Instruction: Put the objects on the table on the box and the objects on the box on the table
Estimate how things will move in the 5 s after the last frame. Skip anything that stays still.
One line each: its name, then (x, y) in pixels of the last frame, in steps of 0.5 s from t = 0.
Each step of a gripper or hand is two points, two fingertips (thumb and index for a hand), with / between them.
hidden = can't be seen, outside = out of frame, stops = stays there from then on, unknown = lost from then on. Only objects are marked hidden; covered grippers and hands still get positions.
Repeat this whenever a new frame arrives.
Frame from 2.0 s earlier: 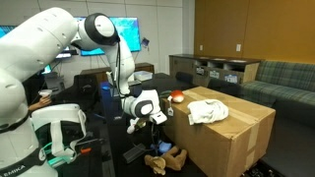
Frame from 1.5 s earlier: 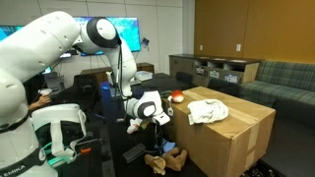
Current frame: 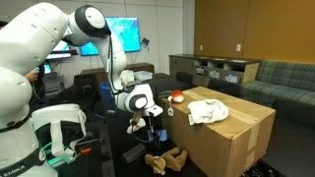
blue sponge: (157, 135) (161, 114) (164, 93) (176, 75) (189, 79) (196, 83) (202, 87) (208, 91) stops
human hand: (35, 72)/(38, 74) (45, 60)/(49, 62) (55, 48)/(59, 50) (67, 48)/(71, 50) (81, 57)/(85, 59) outside outside outside outside outside outside
gripper: (156, 140)/(156, 139) (156, 125)/(155, 124) (164, 99)/(164, 99) (176, 81)/(175, 81) (191, 84)/(190, 84) (199, 93)/(198, 92) (207, 94)/(206, 94) (212, 93)/(208, 93) (213, 81)/(206, 82) (206, 77)/(199, 77) (201, 76)/(193, 76)

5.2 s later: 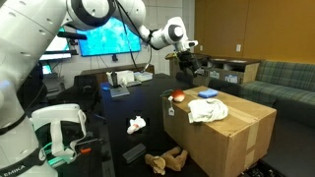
human hand: outside outside (38, 59)/(41, 61) (47, 56)/(50, 59) (51, 56)/(55, 59) (56, 57)/(59, 59) (57, 59)/(60, 61) (57, 61)/(61, 63) (58, 62)/(62, 64) (51, 58)/(55, 60) (41, 55)/(45, 57)
gripper: (196, 77)/(188, 76) (183, 84)/(174, 83) (166, 93)/(158, 91) (163, 93)/(155, 90) (167, 90)/(159, 88) (173, 90)/(164, 88) (175, 93)/(166, 91) (178, 94)/(169, 92) (180, 95)/(176, 95) (180, 95)/(179, 95) (182, 96)/(181, 96)

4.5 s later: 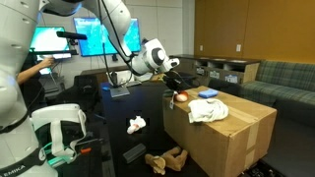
red plush radish: (179, 96) (172, 99) (165, 102) (149, 108) (137, 118) (135, 121) (143, 119) (146, 125) (147, 133) stops
human hand: (51, 58)/(55, 59) (40, 55)/(44, 57) (29, 52)/(33, 54) (39, 65)/(43, 67) (49, 73)/(53, 75) (53, 74)/(57, 76) (52, 74)/(56, 76) (45, 74)/(50, 76) (36, 73)/(42, 75) (34, 78)/(40, 78) (32, 84)/(39, 84)
gripper: (180, 95)/(179, 95) (182, 96)/(181, 96) (170, 99)/(169, 99) (150, 104)/(149, 104) (137, 116)/(136, 115) (136, 118)/(135, 118) (145, 115)/(144, 115) (150, 117)/(147, 116) (146, 122)/(138, 119) (140, 131)/(131, 127) (134, 136)/(127, 130)

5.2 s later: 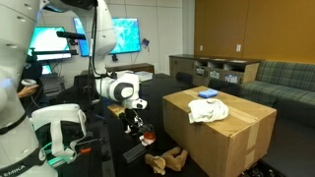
dark grey block: (134, 153) (134, 153) (134, 153) (134, 153) (134, 153) (134, 153) (133, 151) (134, 141) (142, 118) (157, 97) (168, 91)
human hand: (31, 86)/(38, 86) (32, 89)/(39, 88) (33, 91)/(39, 91) (34, 94)/(40, 93) (35, 95)/(41, 95) (35, 95)/(41, 95) (35, 86)/(42, 87) (38, 68)/(43, 70) (49, 59)/(54, 61) (62, 55)/(67, 57) (69, 59)/(73, 60)
gripper: (133, 138)/(126, 131) (133, 144)/(126, 136) (135, 148)/(127, 139) (138, 151)/(130, 143) (140, 153)/(132, 145) (140, 154)/(132, 147) (140, 153)/(134, 148) (141, 144)/(135, 140) (149, 120)/(143, 118) (164, 98)/(157, 98) (174, 91)/(168, 91)

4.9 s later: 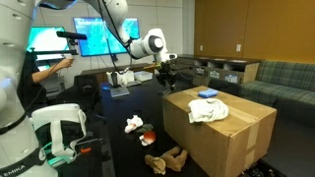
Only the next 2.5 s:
dark grey block: (167, 90) (172, 94) (175, 95) stops
human hand: (68, 59)/(73, 60) (70, 59)/(75, 60) (60, 55)/(64, 57) outside outside outside
gripper: (173, 91)/(167, 91) (179, 94)/(173, 94) (186, 91)/(177, 92) (186, 80)/(177, 82) (170, 66)/(161, 69) (147, 53)/(140, 55)

